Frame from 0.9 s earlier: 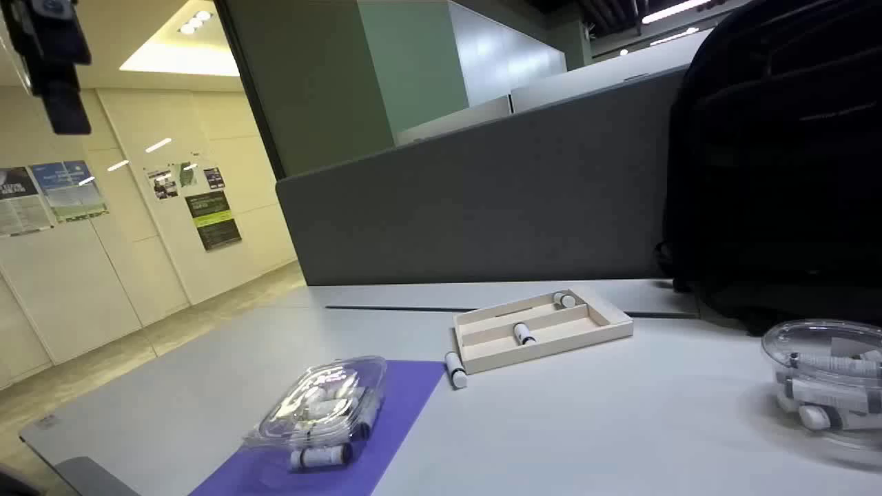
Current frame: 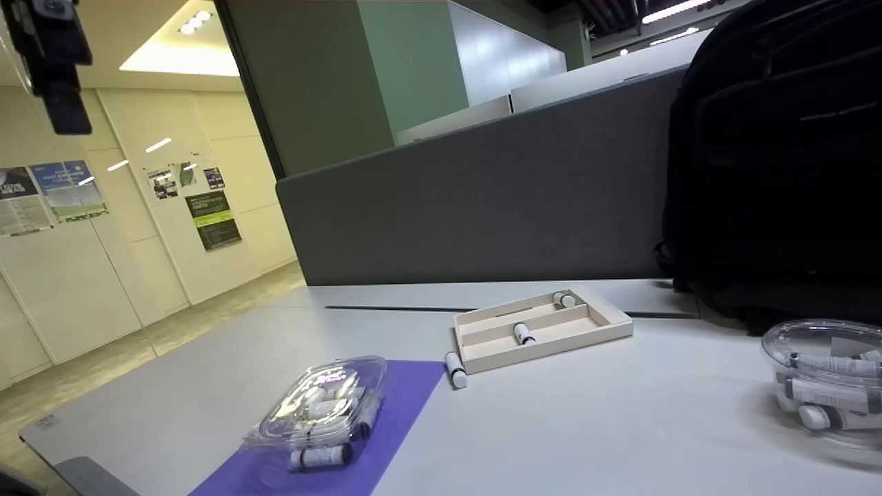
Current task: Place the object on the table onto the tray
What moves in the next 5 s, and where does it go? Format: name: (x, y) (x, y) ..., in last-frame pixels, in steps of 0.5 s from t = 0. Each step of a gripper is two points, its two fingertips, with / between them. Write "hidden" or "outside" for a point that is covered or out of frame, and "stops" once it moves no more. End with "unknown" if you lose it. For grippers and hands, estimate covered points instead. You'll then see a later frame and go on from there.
gripper: (74, 61)/(76, 127) (197, 92)/(171, 140) (349, 173)/(280, 195) (429, 165)/(365, 201) (435, 173)/(377, 209) (438, 207)/(378, 227) (466, 290)/(403, 299) (493, 333)/(430, 347) (491, 358)/(431, 371) (485, 357)/(431, 371) (484, 367)/(432, 380)

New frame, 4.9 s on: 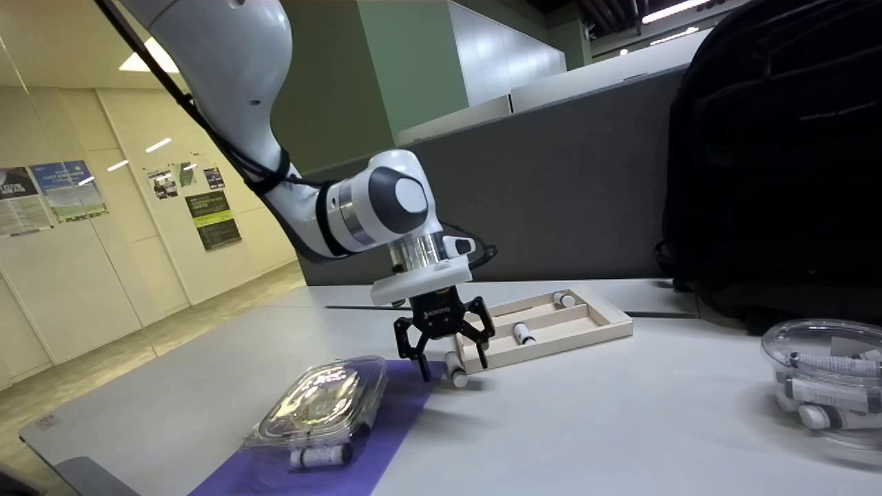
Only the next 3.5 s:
small white bottle with dark cap: (456, 369) (456, 369) (453, 368) (446, 345) (452, 341) (461, 343) (470, 344) (477, 344)
gripper: (483, 366)/(431, 378) (479, 379)/(442, 388) (465, 381)/(450, 384) (457, 359)/(443, 363) (468, 330)/(453, 333) (474, 352)/(460, 352) (469, 357)/(456, 355) (478, 351)/(447, 344)

